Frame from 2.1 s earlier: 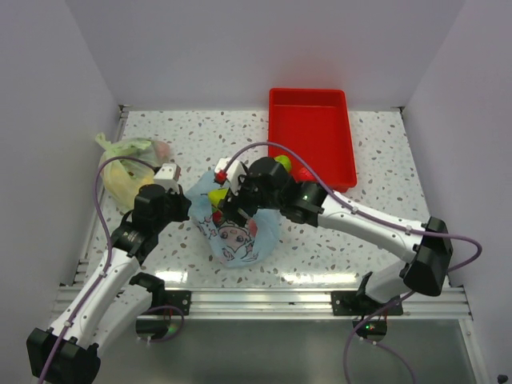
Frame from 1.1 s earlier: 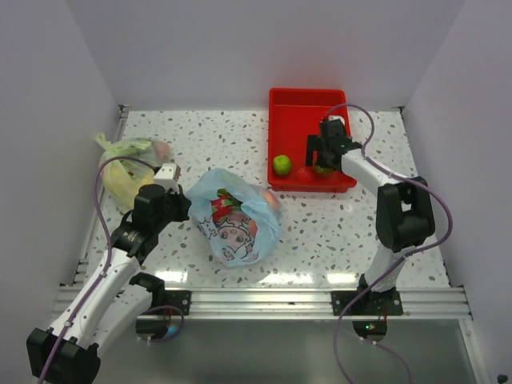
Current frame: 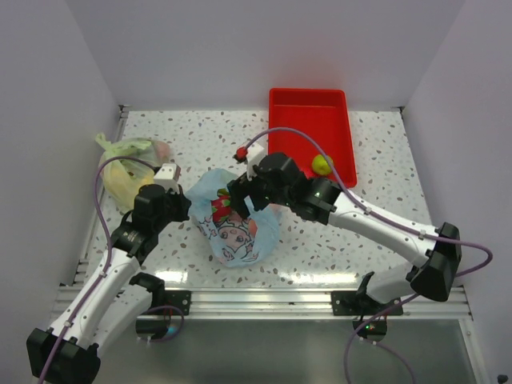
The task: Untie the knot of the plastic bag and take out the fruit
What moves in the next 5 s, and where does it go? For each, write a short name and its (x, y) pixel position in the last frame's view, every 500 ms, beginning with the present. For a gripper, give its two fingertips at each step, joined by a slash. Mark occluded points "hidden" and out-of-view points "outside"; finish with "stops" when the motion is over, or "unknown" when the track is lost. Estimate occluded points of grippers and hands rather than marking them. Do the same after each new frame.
pink peach: (248, 227) hidden hidden hidden (250, 234) (249, 237) (250, 233) (260, 167) (309, 150) (307, 144) (324, 127)
robot's right gripper: (231, 204)/(251, 186) (228, 235)/(245, 218) (246, 233)/(264, 217) (254, 244)/(273, 228) (240, 237)/(259, 219) (236, 238)/(255, 222) (237, 235)/(253, 221) (246, 175)/(265, 162) (301, 144)/(321, 144) (289, 145)/(314, 144) (263, 183)/(286, 173)

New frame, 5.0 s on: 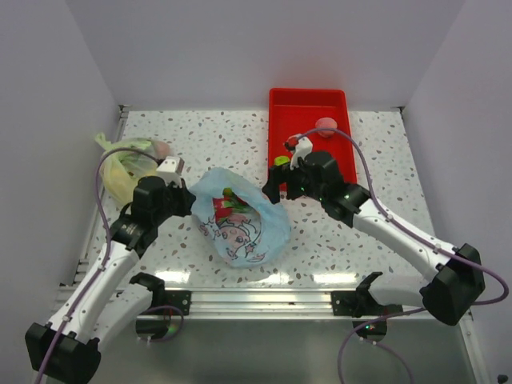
dragon fruit: (229, 208) (234, 210) (226, 213) (222, 211) (227, 212) (227, 213) (229, 205) (236, 190) (279, 134) (307, 134) (298, 139)
red apple: hidden (245, 201) hidden hidden hidden hidden hidden hidden (234, 211) stops
robot's left gripper: (195, 196)/(195, 196) (212, 199)/(212, 199) (194, 207)/(194, 207) (191, 201)/(191, 201) (197, 202)/(197, 202) stops
robot's right gripper: (263, 188)/(287, 178) (265, 215)/(287, 204) (238, 225)/(257, 205) (233, 231)/(244, 215) (241, 225)/(249, 214) (242, 224)/(242, 224) (248, 224)/(248, 223) (251, 218)/(251, 218) (292, 152)/(292, 152) (303, 143)/(306, 143) (280, 135)/(305, 130)

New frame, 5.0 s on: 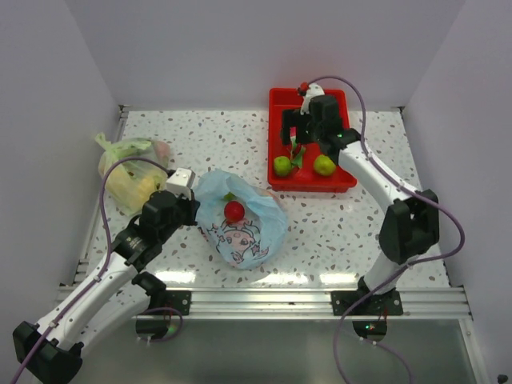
yellow-green pear: (324, 165) (324, 165) (324, 165) (324, 165) (324, 165) (324, 165) (324, 165) (324, 165) (327, 167) (333, 170) (333, 170)
red apple: (234, 211) (234, 211) (234, 211) (236, 213) (235, 214) (242, 216) (257, 181) hidden (319, 145) (319, 155) (317, 155)
robot's right gripper: (280, 135)/(305, 130) (240, 192)/(260, 175) (225, 222)/(241, 205) (222, 216)/(241, 202) (219, 214)/(238, 202) (233, 214)/(243, 208) (241, 189)/(252, 181) (307, 131)/(321, 131) (305, 138)/(330, 141) (274, 149)/(300, 142) (238, 194)/(259, 177)

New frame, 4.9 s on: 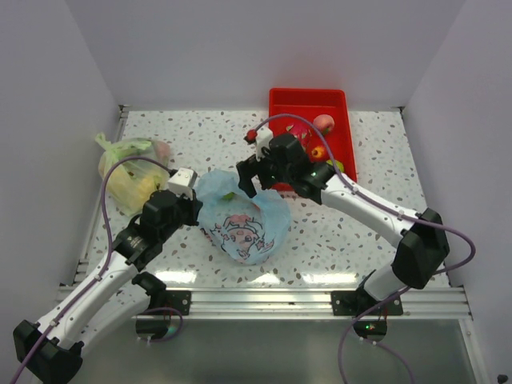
red-orange bell pepper: (262, 202) (261, 202) (241, 219) (236, 236) (244, 241) (245, 241) (245, 241) (242, 242) (244, 230) (247, 192) (313, 150)
green apple: (227, 193) (228, 193) (225, 204) (223, 218) stops
robot's right gripper: (241, 185)/(262, 168) (251, 201)/(266, 189) (242, 192)/(242, 192) (244, 200)/(244, 200) (250, 199)/(270, 185) (233, 208)/(251, 188) (240, 245)/(257, 230) (231, 249)/(250, 234) (237, 236)/(255, 221) (240, 202)/(260, 184) (313, 139)/(339, 137)

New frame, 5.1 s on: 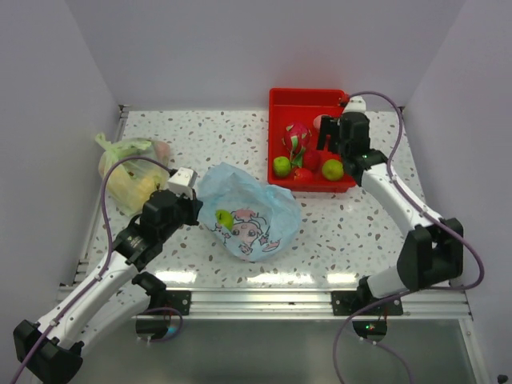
light blue printed plastic bag: (249, 212) (249, 212) (249, 212) (248, 213) (243, 215) (236, 214) stops
pink peach: (323, 124) (321, 117) (325, 108) (328, 115) (330, 118) (330, 118) (330, 118) (330, 118) hidden hidden hidden
red-orange bell pepper: (331, 139) (328, 133) hidden (323, 130) (321, 131) (321, 131) (321, 131) (321, 131) hidden (321, 131) (321, 128)
green apple: (224, 219) (224, 219) (224, 219) (223, 220) (221, 223) (221, 225) (228, 226) (237, 215) (293, 152) (324, 138) (330, 144)
robot's left gripper: (202, 202)/(202, 202) (201, 202)/(201, 202) (201, 202)/(201, 202) (200, 202)/(200, 202) (197, 213)/(197, 213) stops
robot's right gripper: (322, 138)/(347, 139) (318, 131)/(344, 134) (275, 140)/(300, 134) (235, 205)/(255, 193) (219, 220)/(239, 209) (202, 224)/(222, 213) (211, 226)/(225, 217) (226, 211)/(242, 201) (272, 143)/(293, 137) (322, 127)/(341, 130) (321, 126)/(348, 131)

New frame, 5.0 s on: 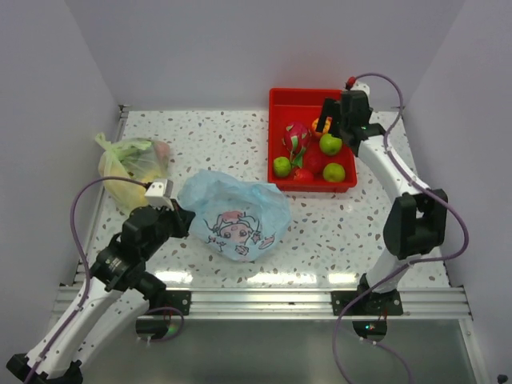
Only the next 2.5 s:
light blue printed plastic bag: (235, 215) (216, 220) (206, 226) stops
robot's left gripper: (194, 212)/(194, 212) (170, 212)/(172, 212) (132, 221)/(160, 213) (88, 225)/(115, 216) (80, 230)/(106, 217) (82, 229)/(108, 216)
robot's right gripper: (322, 125)/(349, 130) (354, 128)/(386, 131) (383, 185)/(418, 188) (393, 210)/(429, 214) (384, 211)/(419, 214) (383, 210)/(418, 213)

